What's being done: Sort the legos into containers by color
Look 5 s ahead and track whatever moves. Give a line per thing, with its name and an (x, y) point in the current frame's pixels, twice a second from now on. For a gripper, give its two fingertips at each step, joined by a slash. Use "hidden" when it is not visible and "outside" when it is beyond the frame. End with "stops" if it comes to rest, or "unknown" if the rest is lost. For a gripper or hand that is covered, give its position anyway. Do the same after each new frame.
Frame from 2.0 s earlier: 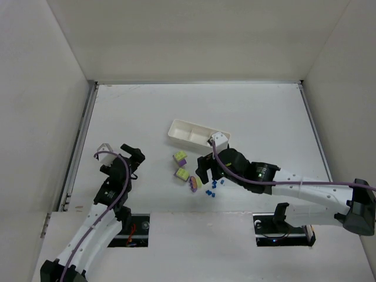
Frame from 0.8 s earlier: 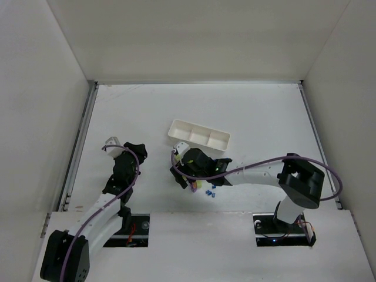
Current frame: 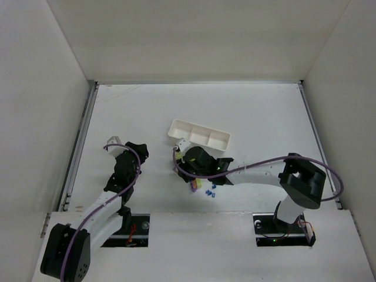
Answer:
small lime green brick: hidden (187, 135) (181, 129) (173, 126) (169, 126) (169, 127) hidden hidden hidden (207, 136) (207, 136)
long purple curved brick: (181, 173) (190, 140) (185, 128) (177, 126) (174, 127) (185, 128) (195, 135) (204, 141) (212, 146) (212, 147) (206, 149)
lime green square brick: hidden (197, 131) (191, 126) (182, 124) (180, 125) (190, 127) (200, 133) (210, 140) (218, 144) (217, 145) (210, 146)
robot's left gripper: (138, 149)/(144, 144) (153, 135)/(162, 131) (166, 135)/(173, 130) (167, 132)/(172, 127) (168, 127)/(170, 125) (167, 128)/(169, 125) (173, 123)/(178, 120) (192, 128)/(199, 127) (195, 129)/(203, 128) (195, 130)/(205, 128) (197, 143)/(206, 140)
robot's right gripper: (179, 173)/(184, 169) (189, 141)/(194, 140) (180, 128)/(182, 130) (176, 126)/(176, 129) (175, 127)/(175, 130) (184, 129)/(184, 132) (194, 134)/(196, 136) (208, 142)/(212, 143) (212, 146)/(216, 147) (211, 148)/(216, 148) (204, 149)/(209, 149)

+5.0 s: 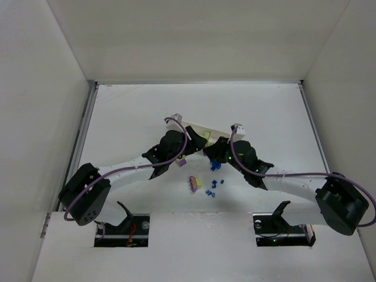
long purple curved brick: (206, 149) (204, 150) (204, 149) (202, 150) (200, 150) (195, 146) (190, 141) (186, 136) (183, 134) stops
lime green square brick: (210, 146) (209, 147) (209, 147) (207, 147) (205, 148) (215, 136) (209, 136) (203, 135) (196, 137) (196, 137) hidden
robot's left gripper: (197, 143)/(206, 140) (202, 142)/(207, 140) (202, 141)/(205, 140) (200, 142)/(202, 141) (198, 142)/(201, 140) (190, 138)/(193, 137) (175, 120)/(178, 119) (173, 121)/(180, 118) (165, 126)/(174, 122) (158, 141)/(167, 137) (155, 144)/(164, 140)
robot's right gripper: (204, 149)/(209, 149) (203, 150)/(208, 150) (203, 149)/(208, 149) (201, 148)/(209, 148) (203, 147)/(208, 147) (212, 135)/(216, 136) (204, 133)/(209, 134) (199, 132)/(204, 133) (197, 129)/(206, 131) (189, 146)/(198, 145) (175, 164)/(190, 157)

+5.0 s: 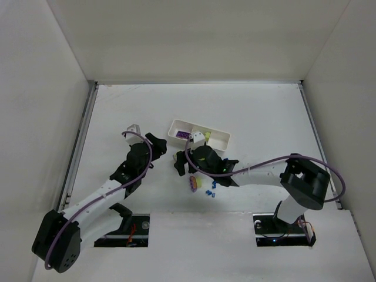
lime green square brick: (180, 156) (182, 153) (185, 150) (190, 140) (194, 136) (199, 132) stops
purple oval brick with flower print: hidden hidden (183, 150) (185, 143) (189, 138) (193, 134) (194, 132) (195, 132) (189, 131) (183, 132) (176, 133)
small lime green brick: hidden hidden hidden hidden hidden (188, 136) (188, 135) (188, 134) (182, 133) (175, 133) (168, 134)
robot's left gripper: (155, 144)/(164, 140) (155, 149)/(163, 144) (156, 148)/(164, 143) (168, 149)/(176, 144) (176, 139)/(182, 133) (184, 135)/(189, 129) (185, 131)/(188, 128) (185, 130)/(188, 127) (179, 127)/(182, 124) (166, 124)/(168, 121) (164, 132)/(167, 129)
robot's right gripper: (175, 164)/(190, 157) (173, 162)/(186, 156) (177, 160)/(186, 157) (187, 140)/(196, 139) (193, 135)/(198, 138) (193, 132)/(195, 136) (194, 130)/(194, 135) (197, 128)/(195, 134) (203, 126)/(201, 132) (198, 124)/(198, 130) (193, 129)/(194, 136)

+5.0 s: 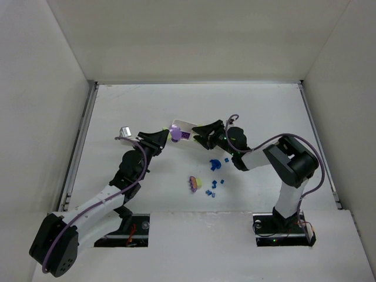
purple oval brick with flower print: (175, 133) (176, 135) (177, 137) (179, 139) (182, 140) (187, 139) (186, 128) (186, 124) (182, 128) (179, 130) (178, 130)
small lime green brick: (167, 134) (168, 136) (170, 138) (172, 140) (174, 142) (171, 141) (166, 140) (169, 141) (174, 140) (186, 135) hidden
robot's left gripper: (164, 133)/(167, 130) (165, 135)/(168, 132) (165, 136)/(168, 133) (169, 139)/(171, 135) (172, 140)/(174, 137) (167, 139)/(169, 135) (162, 139)/(164, 136) (162, 141)/(165, 138) (163, 140)/(167, 137) (187, 132)/(193, 131) (198, 129)/(204, 128)
robot's right gripper: (193, 129)/(194, 136) (193, 126)/(194, 135) (193, 126)/(194, 135) (182, 136)/(186, 140) (181, 139)/(182, 141) (187, 135)/(188, 137) (186, 125)/(189, 127) (183, 123)/(188, 124) (178, 126)/(190, 128) (213, 126)/(216, 127) (217, 139)/(226, 141)

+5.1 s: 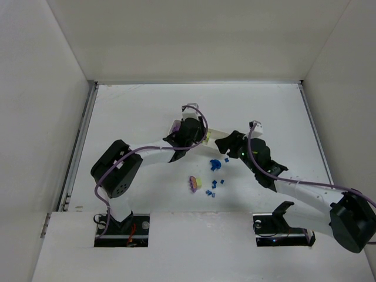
purple scalloped brick with orange print: (193, 184) (193, 184) (193, 184) hidden hidden hidden (182, 167) (183, 163) (182, 164) (182, 166) (180, 163)
robot's left gripper: (198, 129)/(205, 129) (195, 130)/(205, 130) (183, 134)/(193, 132) (170, 154)/(178, 152) (165, 161)/(173, 157) (173, 161)/(181, 157) (177, 163)/(183, 160) (179, 162)/(183, 159) stops
robot's right gripper: (216, 140)/(225, 142) (204, 152)/(214, 153) (190, 185)/(205, 180) (188, 185)/(199, 182) (189, 186)/(198, 184) (184, 182)/(192, 178) (180, 171)/(188, 168) (180, 166)/(187, 163) (180, 166)/(187, 164) (179, 167)/(186, 165) (183, 165)/(195, 162)

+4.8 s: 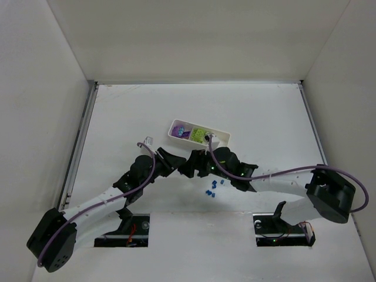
purple scalloped brick with orange print: (181, 166) (178, 160) (176, 155) (177, 154) (178, 155) (176, 153) (179, 144) (180, 136) (182, 133) hidden hidden
small lime green brick: hidden hidden (181, 151) (182, 150) (186, 150) (197, 144) (203, 134) (201, 135) stops
robot's left gripper: (181, 161)/(185, 159) (178, 156)/(180, 153) (176, 148)/(177, 145) (177, 147)/(177, 144) (177, 147)/(178, 143) (175, 147)/(176, 144) (177, 137)/(180, 135) (176, 130)/(180, 127) (179, 124)/(185, 122) (181, 122)/(187, 121) (180, 124)/(189, 124)
robot's right gripper: (178, 168)/(191, 165) (186, 153)/(194, 152) (183, 146)/(185, 149) (182, 146)/(182, 150) (182, 146)/(182, 148) (198, 140)/(198, 142) (202, 130)/(205, 132) (203, 134)/(210, 136) (203, 131)/(214, 134) (213, 149)/(218, 150) (217, 163)/(227, 164)

